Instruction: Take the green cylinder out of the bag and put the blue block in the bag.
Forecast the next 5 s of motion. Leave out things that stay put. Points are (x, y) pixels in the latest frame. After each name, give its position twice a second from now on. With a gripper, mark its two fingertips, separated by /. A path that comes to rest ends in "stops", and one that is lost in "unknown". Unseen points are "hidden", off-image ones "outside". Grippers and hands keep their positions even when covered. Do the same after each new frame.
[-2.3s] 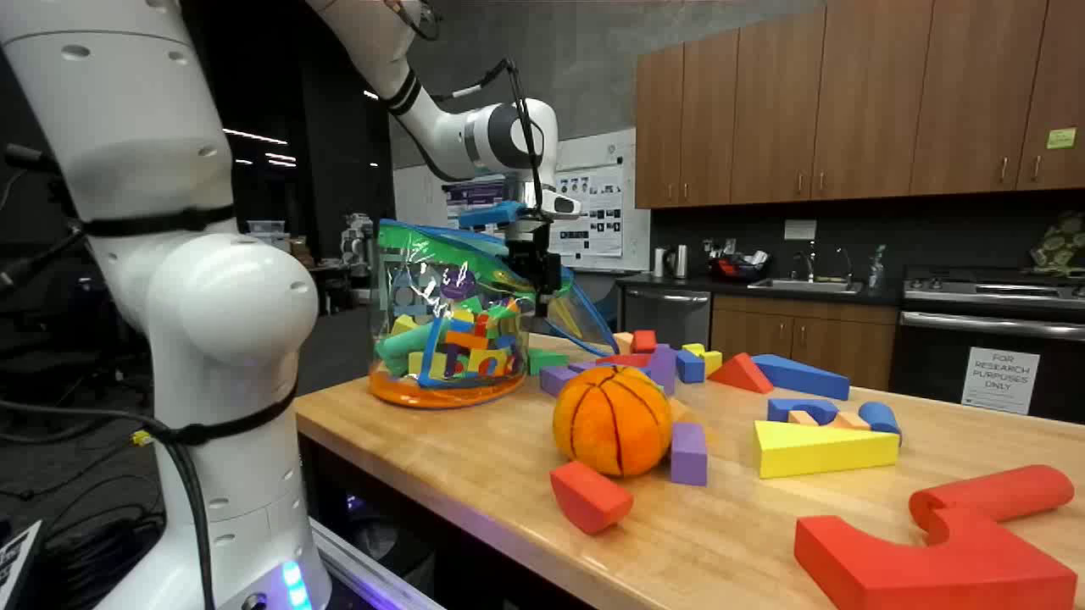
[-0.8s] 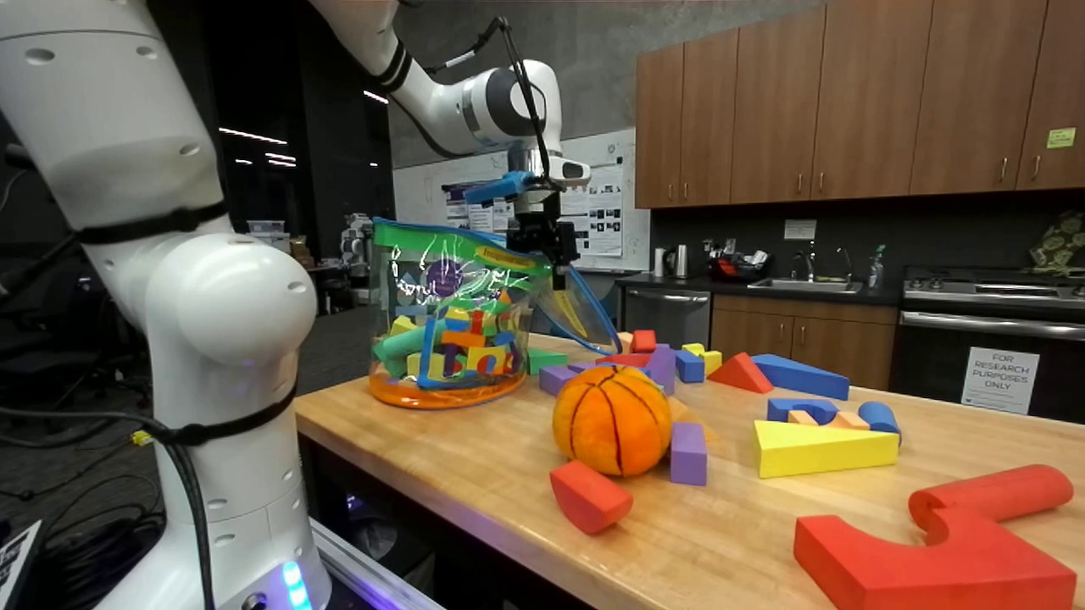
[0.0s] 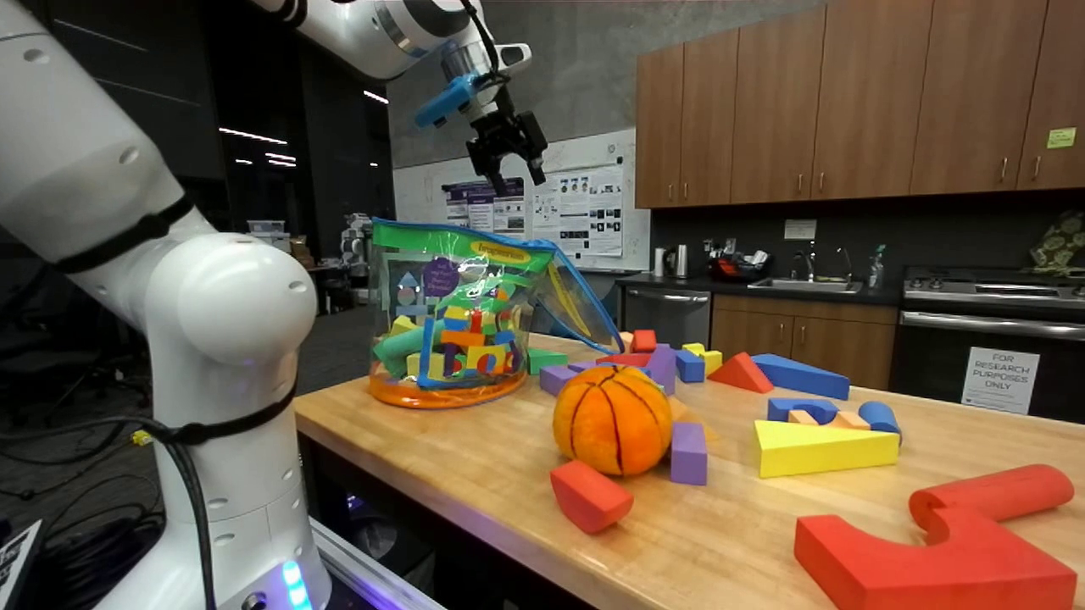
green cylinder: (409, 342) (409, 342) (409, 342) (409, 342) (409, 342) (409, 342) (413, 339) (450, 316) (484, 287) (503, 224) (543, 186)
orange square block with hole: hidden hidden hidden hidden hidden hidden hidden hidden (499, 269) (518, 209) (564, 175)
gripper: (541, 186)/(506, 197) (510, 188)/(476, 201) (508, 236)/(473, 247) (502, 269)/(465, 275) (486, 294)/(446, 298) (483, 308)/(444, 311) (476, 317)/(458, 318) (488, 301)/(477, 303) (509, 254)/(499, 257) (514, 198)/(506, 201) (560, 161)/(553, 163)

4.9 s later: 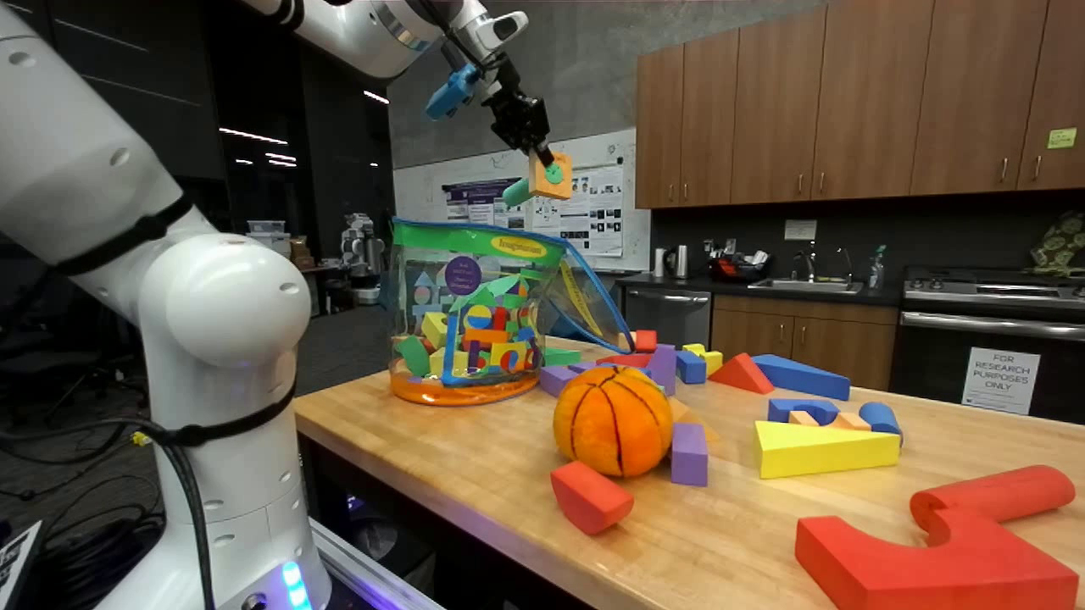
green cylinder: (531, 186) (625, 186) (660, 239) (689, 294) (707, 340) (725, 385) (731, 400) stops
orange square block with hole: (551, 175) (646, 178) (683, 235) (715, 295) (733, 345) (752, 395) (758, 412) stops
gripper: (551, 164)/(543, 167) (644, 164)/(636, 165) (713, 235)/(703, 233) (720, 282)/(707, 277) (724, 282)/(703, 275) (724, 282)/(703, 275) (727, 283)/(698, 274) (696, 312)/(662, 298) (655, 340)/(623, 325) (632, 334)/(599, 322) (630, 358)/(598, 344)

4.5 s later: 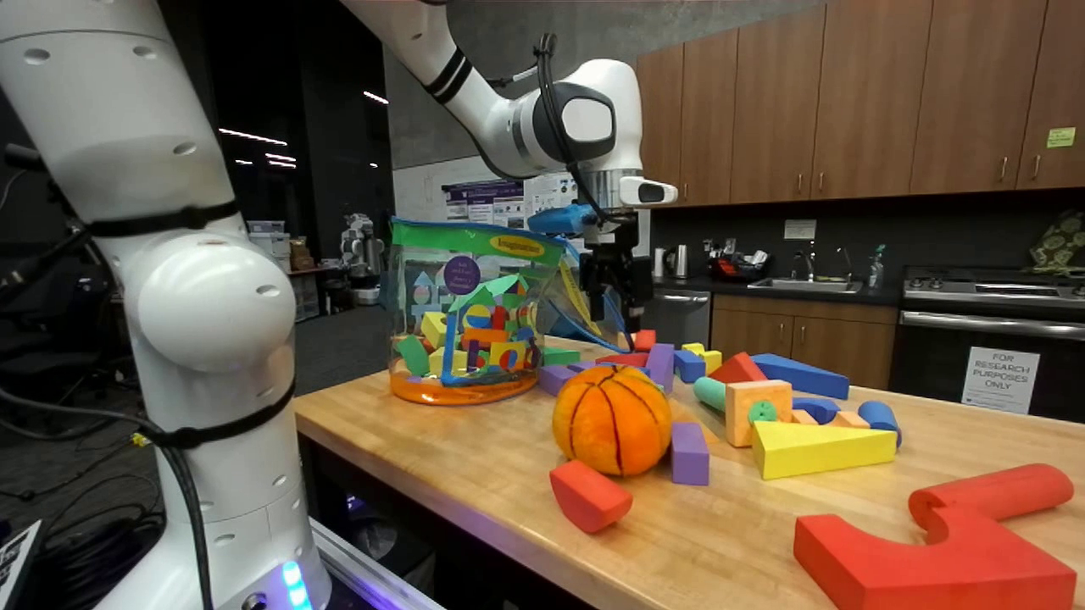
blue square block: (590, 386) (590, 386) (590, 386) (596, 387) (611, 382) (630, 369) (649, 355) (676, 291) (689, 190) (670, 118) (614, 101)
gripper: (632, 334)/(598, 323) (629, 360)/(598, 346) (612, 384)/(593, 367) (609, 387)/(607, 367) (620, 382)/(624, 361) (627, 384)/(628, 374) (644, 369)/(642, 360) (677, 294)/(672, 286) (694, 180)/(686, 175) (679, 101)/(668, 100) (615, 89)/(601, 91)

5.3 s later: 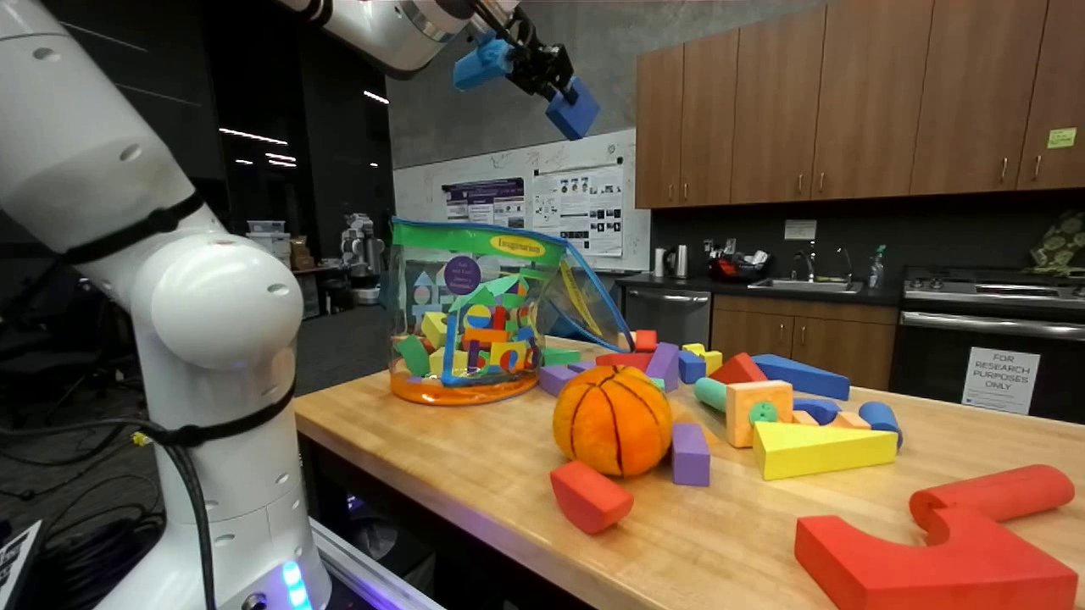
blue square block: (573, 108) (514, 162) (492, 175) (466, 225) (441, 276) (431, 301) (433, 308) (434, 315) stops
gripper: (575, 101)/(561, 104) (516, 152)/(500, 156) (497, 164)/(480, 169) (498, 180)/(480, 184) (505, 177)/(476, 184) (505, 177)/(476, 184) (525, 169)/(483, 180) (576, 150)/(535, 161) (633, 147)/(594, 155) (693, 171)/(654, 173) (713, 208)/(673, 208)

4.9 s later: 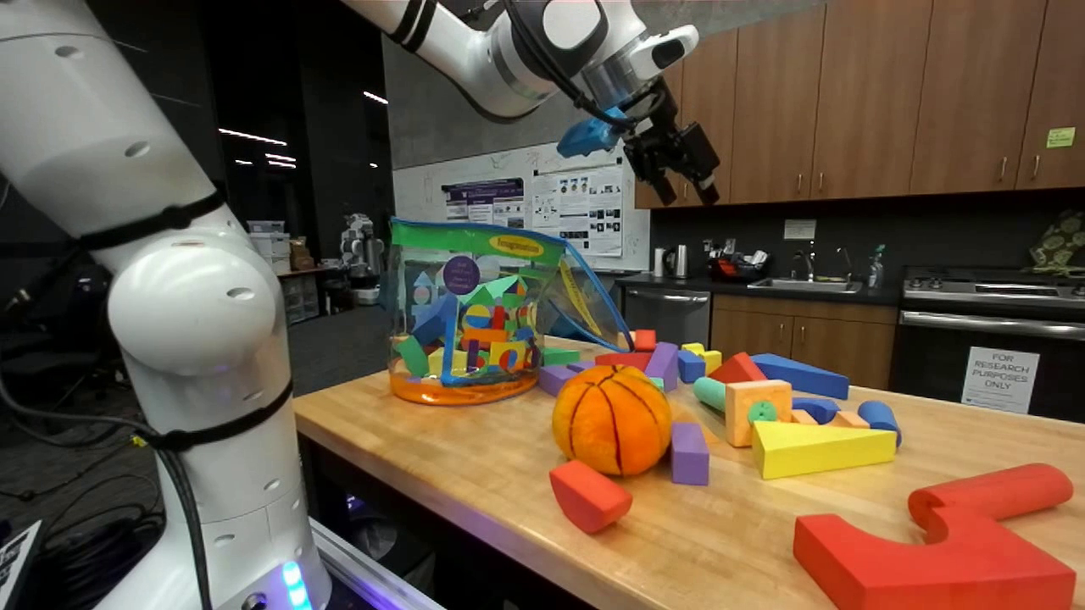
gripper: (713, 204)/(673, 204) (713, 209)/(673, 208) (701, 219)/(663, 218) (676, 239)/(638, 242) (674, 263)/(636, 266) (655, 299)/(618, 300) (632, 332)/(596, 330) (625, 348)/(596, 342) (632, 347)/(607, 341) (631, 347)/(606, 342) (630, 355)/(605, 351)

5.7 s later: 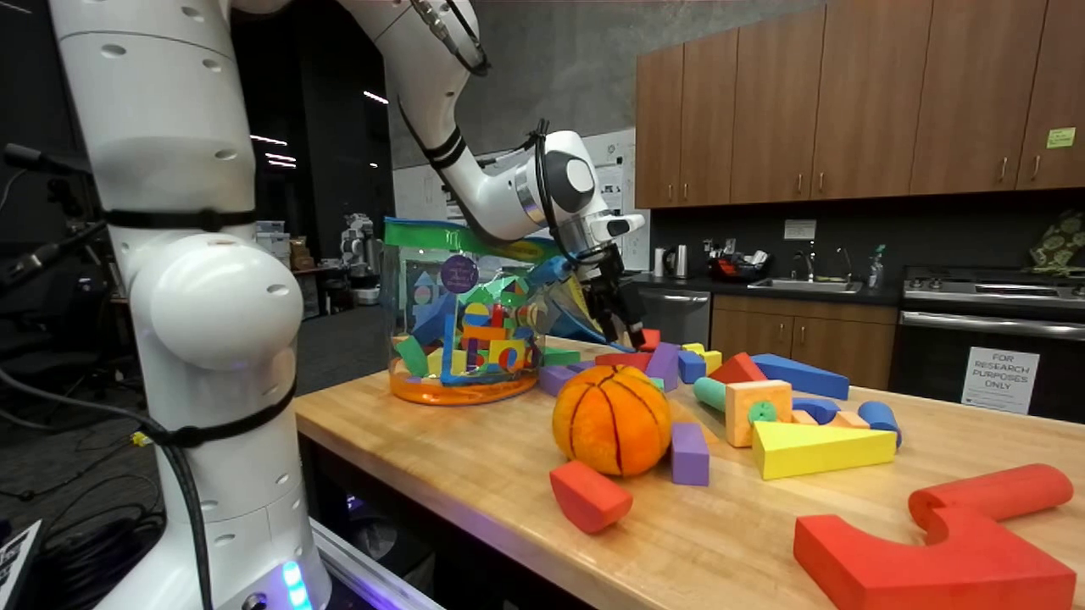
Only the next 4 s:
red rectangular block: (627, 364) (629, 364) (633, 363) (650, 351) (666, 339) (678, 291) (656, 196) (608, 155) (551, 152)
purple block: (661, 369) (663, 369) (666, 370) (674, 372) (683, 375) stops
gripper: (639, 346)/(614, 342) (638, 358)/(611, 355) (637, 364)/(616, 363) (635, 365)/(622, 365) (657, 350)/(644, 350) (674, 295)/(661, 295) (654, 197)/(642, 200) (606, 137)/(593, 143) (554, 150)/(541, 158)

